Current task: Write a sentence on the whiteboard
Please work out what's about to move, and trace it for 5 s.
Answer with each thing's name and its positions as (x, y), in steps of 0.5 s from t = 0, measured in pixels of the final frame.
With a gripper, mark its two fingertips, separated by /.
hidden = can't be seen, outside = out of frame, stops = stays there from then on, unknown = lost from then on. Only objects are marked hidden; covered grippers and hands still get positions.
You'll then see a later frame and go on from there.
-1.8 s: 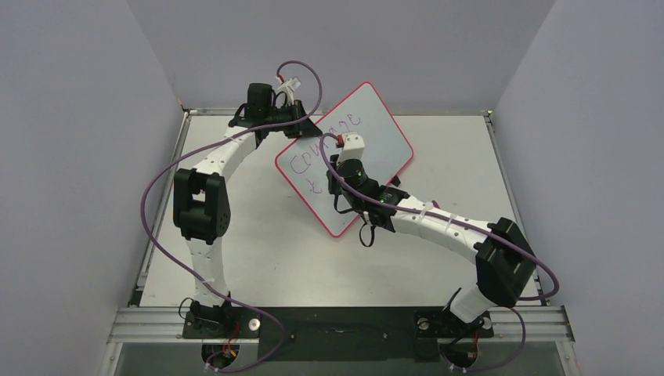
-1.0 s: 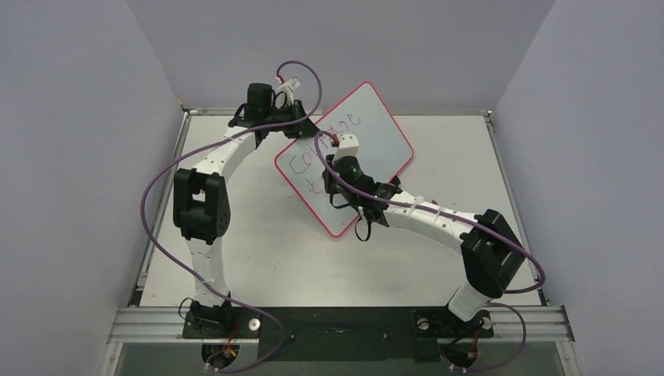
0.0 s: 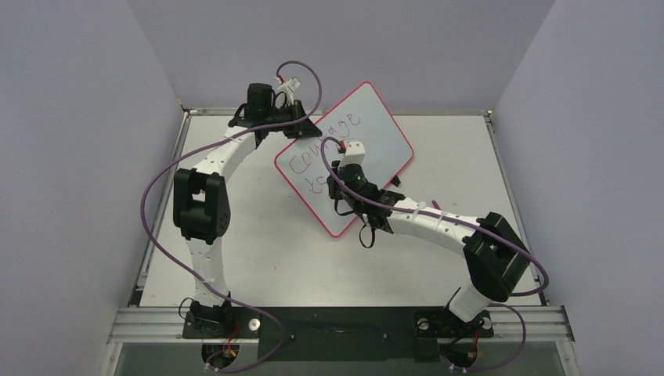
magenta marker: hidden hidden hidden hidden hidden (353, 169) (350, 169) (347, 169) (340, 183) (330, 193) (322, 190)
robot's right gripper: (330, 179)/(333, 178) (326, 171)/(330, 170) (322, 173)/(326, 173) (351, 157)/(355, 157) (360, 158)/(363, 157) (355, 162)/(358, 161) (351, 167)/(354, 166) (344, 167)/(347, 166) (340, 176)/(343, 175) (330, 192)/(333, 191) (319, 186)/(322, 185)

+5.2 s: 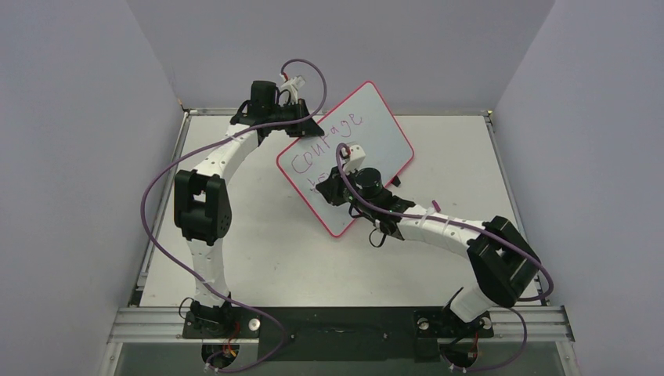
magenta marker: (319, 188) (321, 185) (324, 182) (327, 179) (333, 194) (336, 206) (337, 210) (341, 215) (338, 212) (334, 208) (337, 205)
robot's right gripper: (317, 186)/(320, 185) (317, 183)/(320, 182) (326, 177)/(328, 176) (326, 177)/(328, 176) (335, 198)/(338, 197) (335, 204)/(337, 203) (333, 208)/(335, 207) (341, 212)/(344, 212) (334, 198)/(337, 198) stops

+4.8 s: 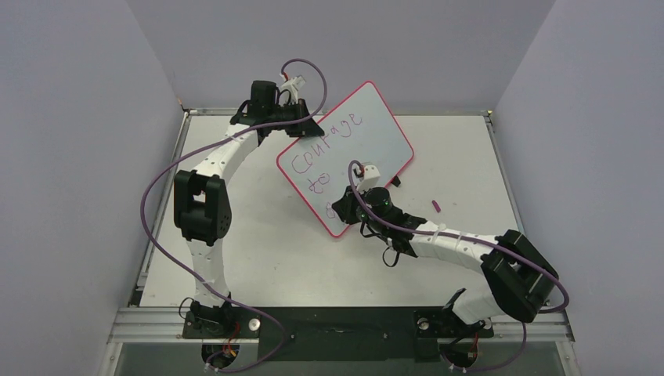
magenta marker: (335, 207) (339, 203) (341, 204) (344, 204) (346, 205) (345, 196) (346, 191) (348, 191) (349, 190) (350, 190) (344, 191)
robot's right gripper: (333, 205)/(336, 204) (339, 200)/(342, 199) (341, 201)/(344, 201) (344, 203)/(347, 202) (347, 202)/(350, 202) (345, 195)/(348, 194) (347, 189)/(350, 189) (349, 193)/(352, 192) (350, 191)/(353, 191) (348, 188)/(351, 188) (342, 190)/(345, 190)

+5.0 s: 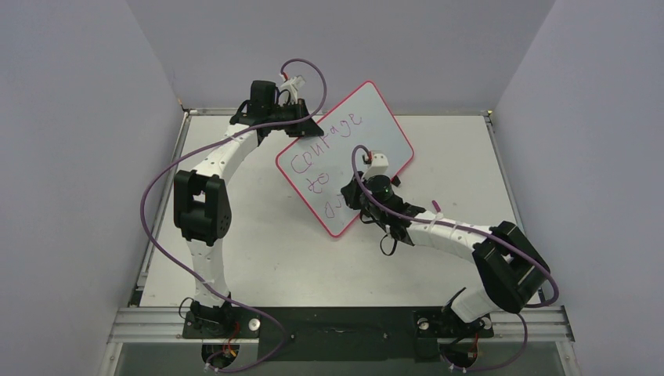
magenta marker: (343, 191) (347, 196) (352, 190) (352, 182) (353, 182) (356, 185) (358, 186) (357, 182) (356, 179) (370, 174) (375, 171)
robot's right gripper: (342, 190)/(345, 190) (347, 195)/(350, 194) (355, 193)/(358, 193) (353, 179)/(356, 178) (354, 182)/(357, 181) (354, 182)/(357, 182) (358, 186)/(361, 186) (355, 181)/(358, 181) (354, 177)/(357, 177) (369, 167)/(372, 167) (374, 170)/(377, 170)

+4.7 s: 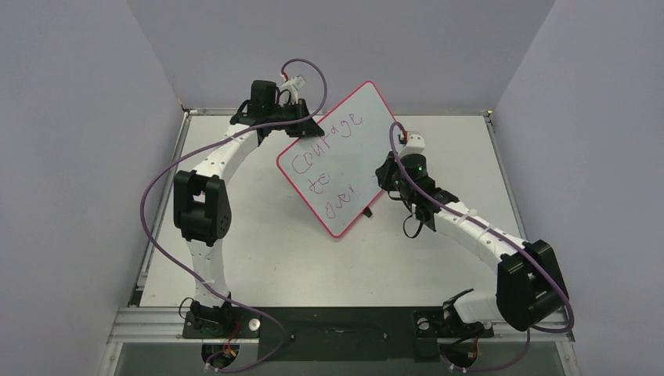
magenta marker: (378, 172) (372, 171) (367, 169) (365, 166) (361, 168) (361, 181) (368, 174) stops
robot's right gripper: (377, 171)/(380, 171) (371, 171)/(374, 171) (369, 173)/(371, 173) (364, 165)/(367, 165) (361, 164)/(364, 164) (359, 181)/(362, 182) (369, 175)/(372, 176) (372, 169)/(375, 169) (369, 168)/(372, 168) (368, 171)/(371, 171) (372, 174)/(375, 174)

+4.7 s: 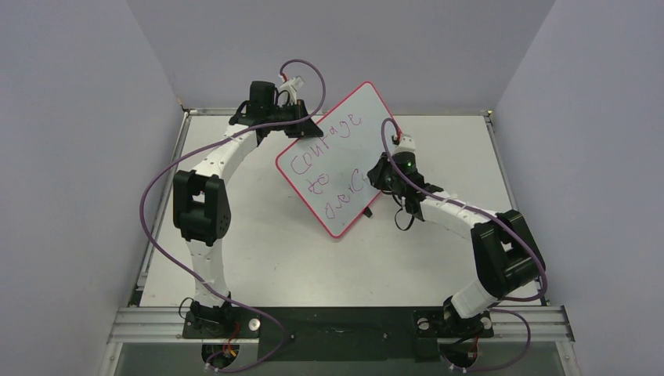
magenta marker: (369, 176) (370, 172) (370, 169) (370, 165) (371, 164) (374, 167) (373, 170) (367, 170) (367, 167) (372, 162) (375, 156)
robot's right gripper: (369, 174)/(372, 174) (373, 166)/(376, 166) (370, 164)/(372, 164) (369, 163)/(372, 164) (371, 162)/(374, 163) (375, 164)/(378, 165) (372, 170)/(375, 170) (366, 170)/(368, 170) (369, 164)/(372, 165) (371, 161)/(374, 161) (376, 152)/(379, 153)

